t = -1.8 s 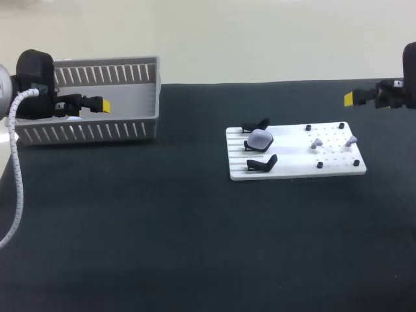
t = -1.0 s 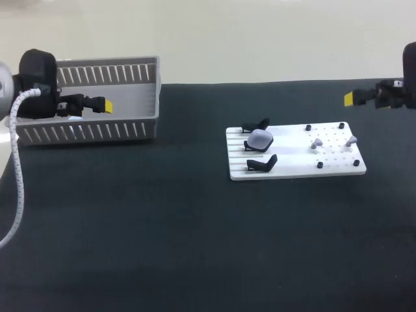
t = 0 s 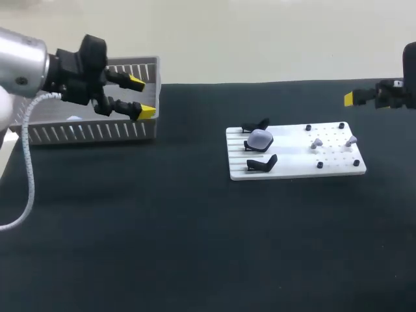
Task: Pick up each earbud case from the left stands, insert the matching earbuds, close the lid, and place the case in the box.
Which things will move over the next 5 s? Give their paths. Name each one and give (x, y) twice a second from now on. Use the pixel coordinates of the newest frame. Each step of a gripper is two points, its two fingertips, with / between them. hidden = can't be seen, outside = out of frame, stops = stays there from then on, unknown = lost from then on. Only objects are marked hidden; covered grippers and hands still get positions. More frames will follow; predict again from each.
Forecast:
robot's left gripper: (142, 88)/(152, 112) (168, 93)/(171, 120) (173, 92)/(174, 117) (183, 94)/(186, 120) (205, 105)/(206, 131) (223, 114)/(223, 139) (234, 126)/(233, 142) (240, 132)/(239, 148) (246, 131)/(245, 147) (250, 132)/(249, 147) (255, 134)/(254, 146)

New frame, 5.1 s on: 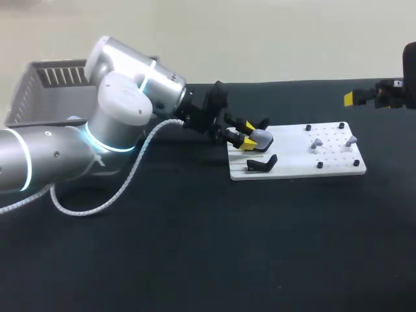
lavender earbud case: (259, 139) (260, 137) (261, 132) (258, 114) stops
robot's left gripper: (255, 134)/(254, 146) (257, 136)/(256, 146) (259, 135)/(257, 143) (255, 110)/(254, 119) (255, 112)/(254, 122) stops
robot's right gripper: (346, 103)/(375, 105) (346, 103)/(375, 105) (346, 103)/(375, 105) (346, 103)/(375, 105) (346, 103)/(375, 105) (346, 103)/(375, 105) (344, 101)/(373, 102) (311, 120)/(339, 114) (281, 128)/(312, 120) (263, 128)/(298, 118) (260, 124)/(295, 115)

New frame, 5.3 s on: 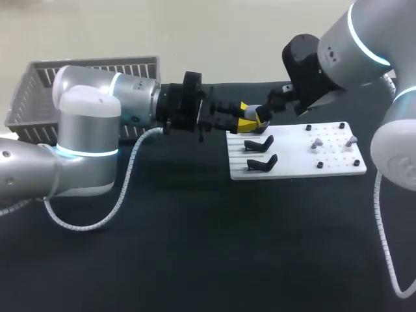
robot's right gripper: (261, 123)/(296, 113) (263, 117)/(298, 109) (276, 105)/(314, 92) (325, 135)/(364, 121) (337, 143)/(372, 126) (346, 141)/(362, 133) (346, 143)/(361, 136) (347, 145)/(360, 139) (347, 145)/(360, 139) (349, 145)/(358, 141) (350, 142)/(356, 139)

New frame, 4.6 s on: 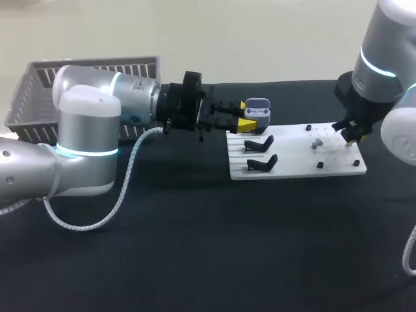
lavender earbud: (352, 140) (347, 132) hidden (299, 110) (290, 108) (280, 106) (266, 103) (261, 103) (256, 104) (256, 105) (258, 108)
robot's right gripper: (349, 144)/(357, 140) (349, 140)/(356, 138) (329, 124)/(337, 123) (296, 114)/(305, 112) (291, 111)/(300, 110) (277, 106)/(286, 108) (264, 105)/(272, 106) (264, 102)/(272, 105) (254, 102)/(261, 105) (256, 106)/(262, 109) (258, 107)/(265, 110)

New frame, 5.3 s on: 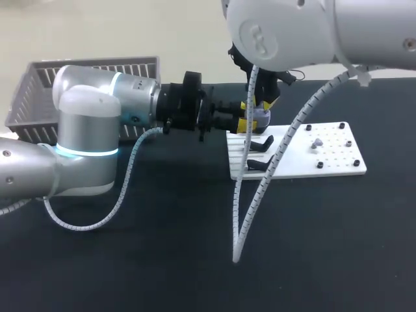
robot's right gripper: (261, 107)/(267, 110) (259, 109)/(266, 114) (255, 109)/(294, 119) (291, 117)/(334, 136) (310, 117)/(353, 133) (307, 129)/(346, 142) (309, 139)/(333, 147) (313, 141)/(329, 146) (315, 141)/(327, 146) (315, 143)/(326, 148) (316, 144)/(323, 146)

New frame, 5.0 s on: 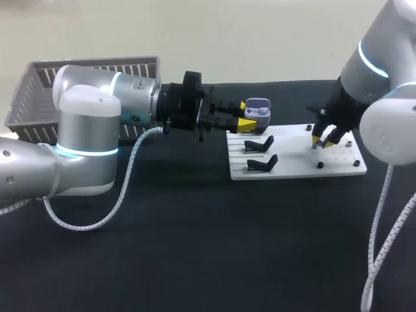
lavender earbud: (318, 143) (318, 138) (324, 114) (318, 93) (282, 100) (270, 97) (261, 99) (253, 101) (253, 102) stops
robot's right gripper: (316, 144)/(323, 146) (316, 139)/(322, 142) (322, 115)/(330, 117) (316, 93)/(325, 94) (280, 100)/(289, 99) (267, 97)/(276, 97) (258, 98)/(267, 97) (250, 101)/(258, 100) (249, 103)/(258, 102) stops

